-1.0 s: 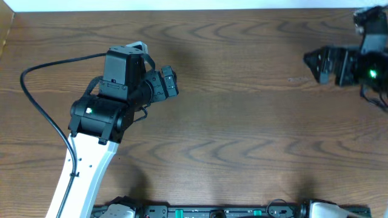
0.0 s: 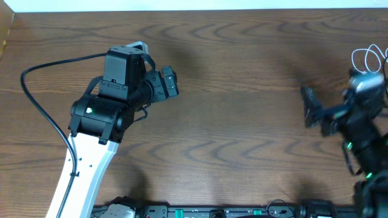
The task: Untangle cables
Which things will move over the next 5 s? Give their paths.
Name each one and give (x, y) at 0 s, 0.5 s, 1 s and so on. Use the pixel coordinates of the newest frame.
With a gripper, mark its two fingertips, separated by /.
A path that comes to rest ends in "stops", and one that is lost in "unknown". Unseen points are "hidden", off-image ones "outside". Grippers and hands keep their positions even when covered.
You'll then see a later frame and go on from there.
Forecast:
robot's left gripper: (142, 83)/(175, 76) (142, 83)/(175, 76) (142, 83)/(175, 76) (142, 83)/(175, 76) (113, 92)/(147, 82) (109, 111)/(144, 114) (118, 121)/(150, 126) (114, 121)/(148, 125) stops
robot's right gripper: (301, 89)/(345, 74) (289, 118)/(325, 110) (283, 124)/(316, 119) stops

